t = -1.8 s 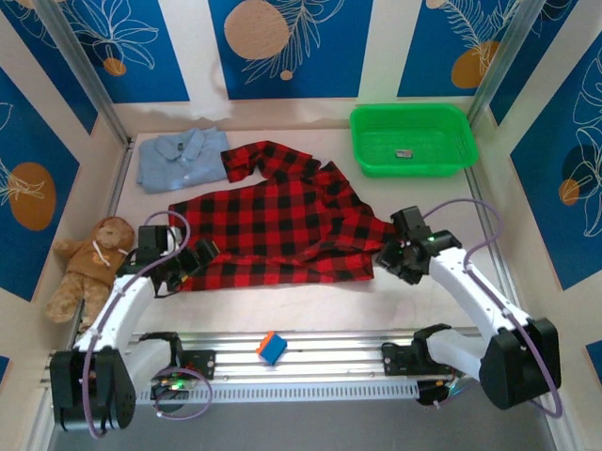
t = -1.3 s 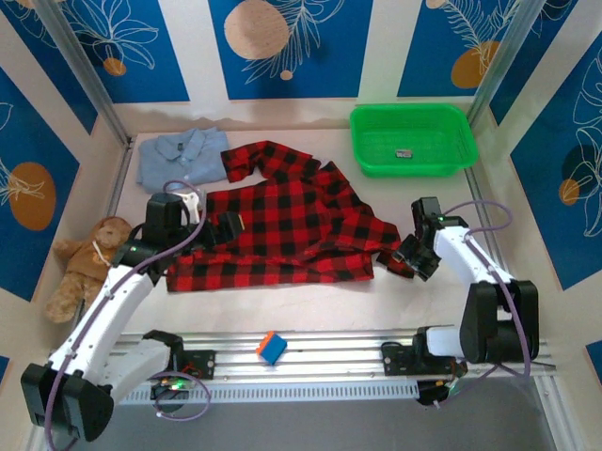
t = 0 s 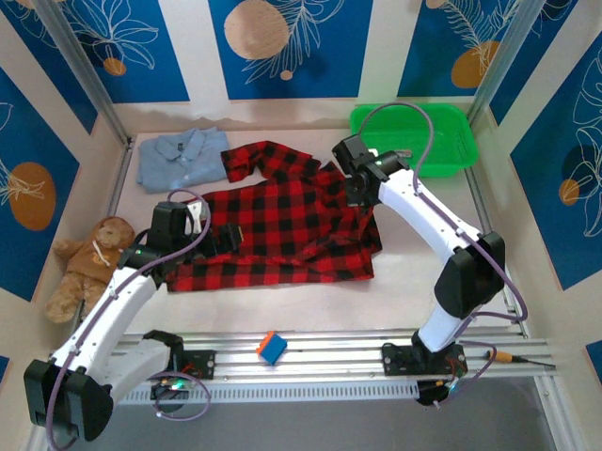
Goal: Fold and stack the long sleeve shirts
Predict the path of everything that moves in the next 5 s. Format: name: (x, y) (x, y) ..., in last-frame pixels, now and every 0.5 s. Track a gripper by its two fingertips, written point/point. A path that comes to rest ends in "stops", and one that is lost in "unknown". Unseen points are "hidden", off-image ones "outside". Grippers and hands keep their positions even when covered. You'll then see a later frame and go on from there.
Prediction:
robot's left gripper: (210, 243)/(239, 235) (260, 267)/(286, 264) (313, 270)/(328, 267) (311, 242)/(326, 236) (299, 232)/(314, 224) (286, 240)/(302, 231) (236, 240)/(255, 224) (220, 256)/(245, 246) (243, 300)/(263, 293) (252, 294)/(265, 288) (257, 289)/(257, 289)
robot's right gripper: (368, 195)/(369, 195) (378, 229)/(379, 229) (362, 184)/(363, 184) (349, 178)/(350, 178) (350, 224)/(351, 224) (329, 280)/(330, 280) (275, 270)/(283, 270) (280, 247)/(308, 243) (321, 251)/(351, 250) (320, 253)/(349, 252) (316, 254)/(345, 253)

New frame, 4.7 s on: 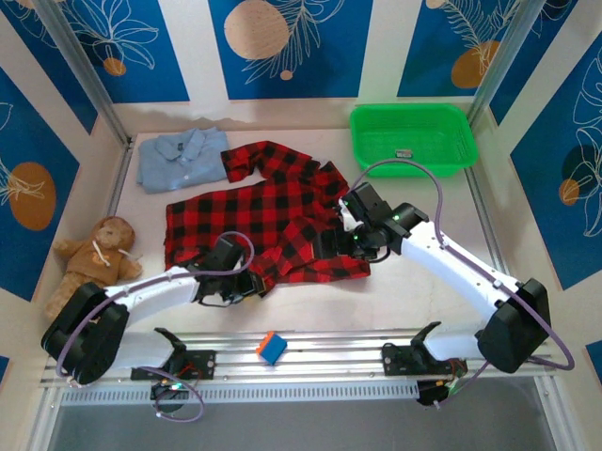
red and black plaid shirt: (273, 227) (273, 227) (273, 226) (273, 226) (273, 226) (273, 226) (273, 226) (273, 232) (277, 241) stops
robot's left gripper: (254, 293)/(262, 289) (251, 288)/(251, 287) (221, 265)/(221, 265) (204, 268)/(204, 268) (194, 269)/(194, 269) (176, 272)/(194, 272) (211, 240)/(217, 238) (212, 270)/(217, 269) (206, 277)/(224, 268) (230, 218)/(254, 213) (227, 226)/(251, 222)
robot's right gripper: (318, 253)/(348, 252) (315, 255)/(344, 254) (309, 249)/(338, 248) (308, 242)/(336, 241) (308, 245)/(334, 243) (311, 248)/(337, 247) (314, 230)/(329, 230) (329, 258)/(339, 260) (339, 267)/(356, 270) (310, 154)/(331, 150) (305, 174)/(323, 169)

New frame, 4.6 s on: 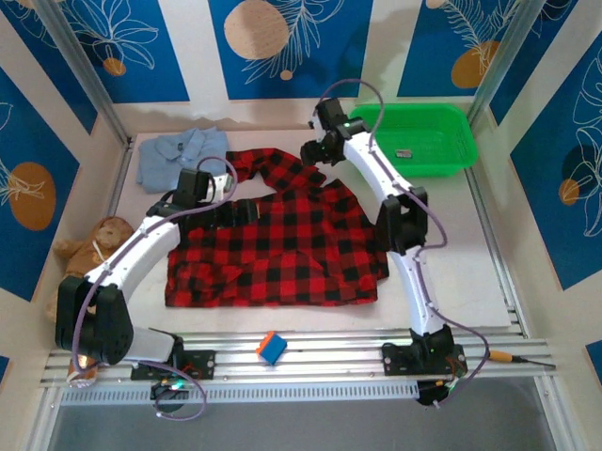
robot's left gripper: (232, 217)/(256, 213) (223, 226)/(248, 223) (205, 219)/(236, 218) (175, 215)/(207, 206) (165, 232)/(190, 218) (171, 217)/(187, 206) (177, 220)/(191, 211) (165, 215)/(183, 205) (175, 218)/(184, 213) (179, 214)/(179, 214) (172, 212)/(172, 211)
robot's right gripper: (307, 160)/(327, 155) (306, 171)/(324, 167) (308, 169)/(325, 166) (308, 169)/(317, 168) (311, 167)/(312, 167) (309, 121)/(309, 121) (309, 126)/(309, 126) (309, 130)/(310, 130) (309, 130)/(310, 130) (311, 139)/(312, 139) (319, 145)/(320, 145)

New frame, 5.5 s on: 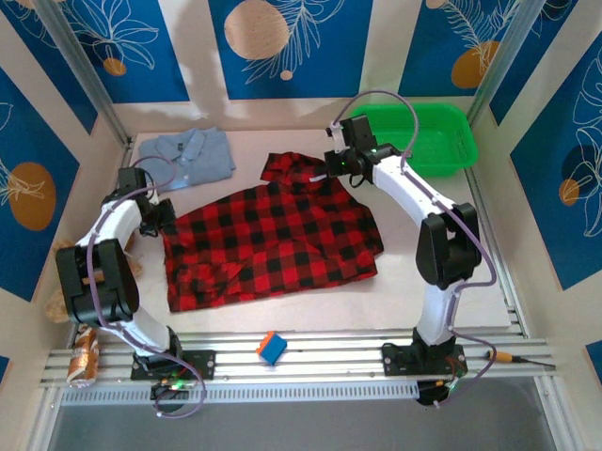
red and black plaid shirt: (275, 240) (274, 248) (272, 255) stops
robot's left gripper: (170, 222)/(170, 221) (166, 234)/(167, 234) (139, 257)/(160, 241) (189, 189)/(214, 182) (257, 205)/(270, 205) (247, 236)/(258, 236) (229, 261)/(239, 261) (205, 202)/(226, 200) (211, 218)/(229, 218) (209, 245)/(221, 244) (193, 263)/(206, 260)
robot's right gripper: (330, 162)/(330, 162) (342, 192)/(343, 192) (352, 225)/(352, 225) (355, 234)/(357, 234) (356, 234)/(357, 234) (360, 239)/(360, 239) (363, 242)/(364, 242) (353, 234)/(367, 236) (278, 205)/(287, 205) (273, 222)/(277, 223) (280, 221)/(283, 221)

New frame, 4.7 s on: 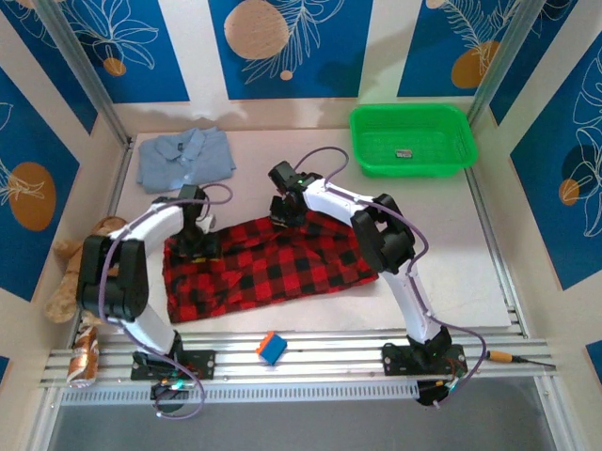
robot's left gripper: (205, 259)/(216, 258) (189, 235)/(208, 229) (243, 217)/(251, 216) (226, 246)/(233, 246) (199, 267)/(206, 265) (174, 244)/(190, 235) (180, 252)/(193, 244) (180, 259)/(181, 258) (166, 230)/(181, 218) (244, 214)/(265, 212) (245, 243)/(264, 241)
robot's right gripper: (279, 222)/(282, 223) (280, 220)/(283, 221) (280, 220)/(282, 221) (281, 220)/(283, 221) (283, 219)/(285, 221) (283, 219)/(285, 220) (283, 219)/(285, 220) (284, 219)/(286, 220) (277, 209)/(292, 213) (326, 157)/(346, 159) (306, 173)/(322, 170)

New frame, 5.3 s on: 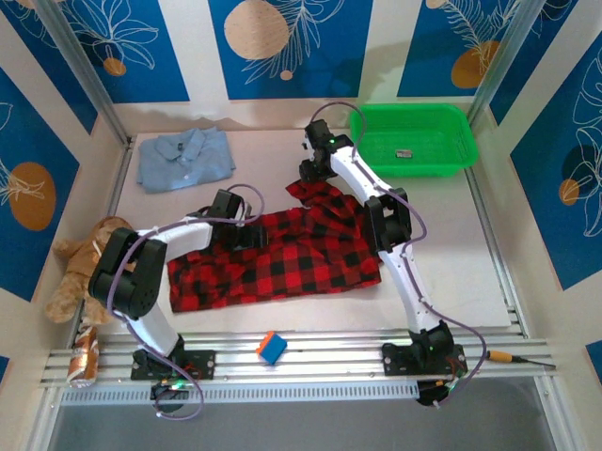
red and black plaid shirt: (278, 253) (277, 249) (278, 232) (275, 227) (273, 235) (272, 241) stops
robot's left gripper: (244, 244)/(263, 241) (245, 239)/(263, 236) (239, 228)/(258, 223) (230, 205)/(252, 197) (215, 210)/(239, 201) (213, 235)/(236, 226) (215, 250)/(237, 241) (235, 269)/(255, 259) (262, 289)/(285, 281) (268, 302)/(291, 297) (276, 300)/(295, 299)
robot's right gripper: (307, 177)/(323, 173) (315, 173)/(316, 173) (316, 105)/(316, 105) (284, 99)/(284, 99) (275, 153)/(276, 153) (277, 227)/(277, 226) (296, 238)/(296, 238) (308, 276)/(314, 277) (315, 258)/(340, 263) (329, 246)/(356, 249) (328, 252)/(355, 254)

